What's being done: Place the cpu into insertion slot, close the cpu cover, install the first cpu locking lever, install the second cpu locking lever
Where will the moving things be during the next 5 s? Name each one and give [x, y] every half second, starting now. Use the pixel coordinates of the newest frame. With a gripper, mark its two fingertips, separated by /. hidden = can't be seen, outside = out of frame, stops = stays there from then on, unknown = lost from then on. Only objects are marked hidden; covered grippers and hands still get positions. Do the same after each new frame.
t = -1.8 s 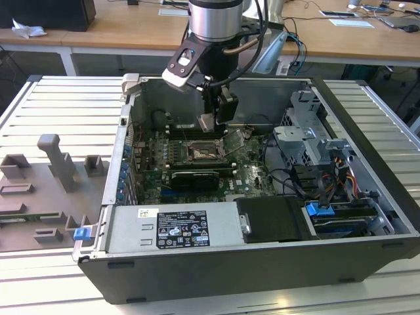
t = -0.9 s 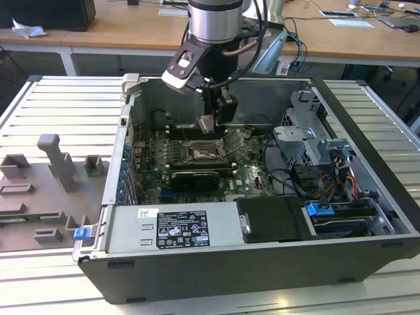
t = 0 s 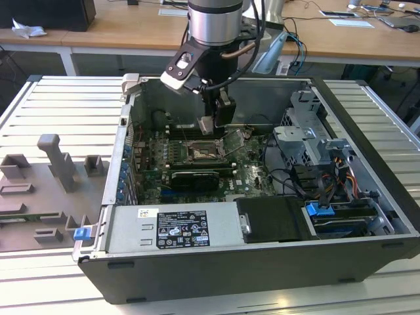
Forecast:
silver CPU chip: [206, 125] [206, 128] [205, 128] [204, 129] [203, 131] [201, 132] [200, 134] [199, 135] [200, 139] [201, 142] [201, 144]
gripper: [218, 135]/[211, 120] [217, 137]/[212, 122] [215, 136]/[211, 122] [214, 139]/[210, 125] [209, 139]/[206, 126] [207, 145]/[205, 131] [207, 145]/[205, 132] [207, 146]/[205, 132] [206, 149]/[204, 136] [206, 152]/[204, 139] [206, 155]/[204, 142]

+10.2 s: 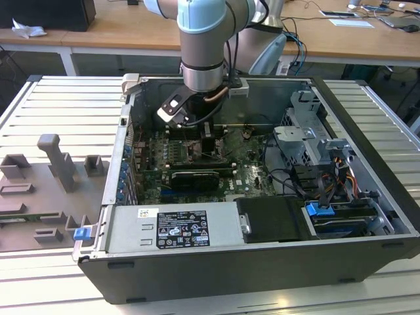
gripper: [207, 158]/[204, 146] [207, 159]/[204, 146] [207, 159]/[204, 146] [207, 160]/[204, 145] [207, 157]/[204, 143] [207, 154]/[205, 144] [206, 150]/[205, 147] [206, 148]/[205, 148] [206, 148]/[205, 148] [206, 146]/[206, 146] [208, 139]/[208, 138]

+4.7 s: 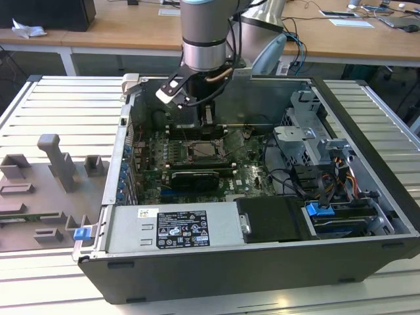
gripper: [206, 141]/[206, 141] [212, 137]/[211, 137] [217, 132]/[217, 132] [219, 133]/[219, 133] [222, 134]/[222, 134] [235, 134]/[235, 134] [243, 134]/[243, 134] [247, 134]/[247, 134] [250, 135]/[250, 135] [251, 137]/[251, 136] [249, 139]/[249, 139]

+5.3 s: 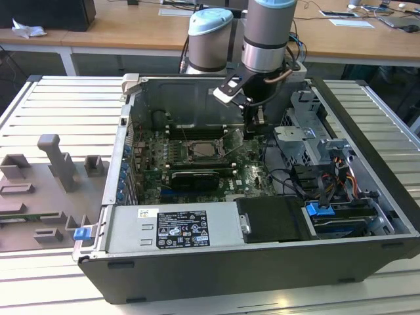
metal CPU socket cover: [231, 142] [230, 141] [228, 141] [223, 141] [219, 140] [214, 140] [209, 144] [204, 150] stops
gripper: [248, 139]/[248, 138] [246, 139]/[246, 139] [245, 139]/[245, 138] [242, 138]/[242, 138] [233, 138]/[233, 138] [224, 138]/[224, 138] [213, 141]/[213, 141] [209, 143]/[209, 143] [208, 143]/[208, 143] [206, 143]/[206, 143] [204, 143]/[204, 142]

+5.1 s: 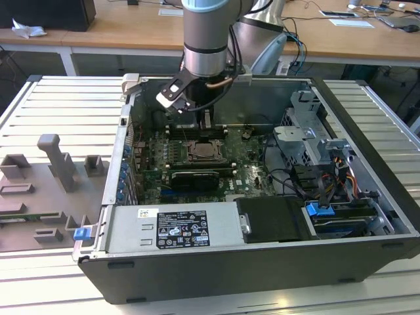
gripper: [203, 142]/[203, 142] [203, 138]/[203, 138] [203, 129]/[203, 129] stops

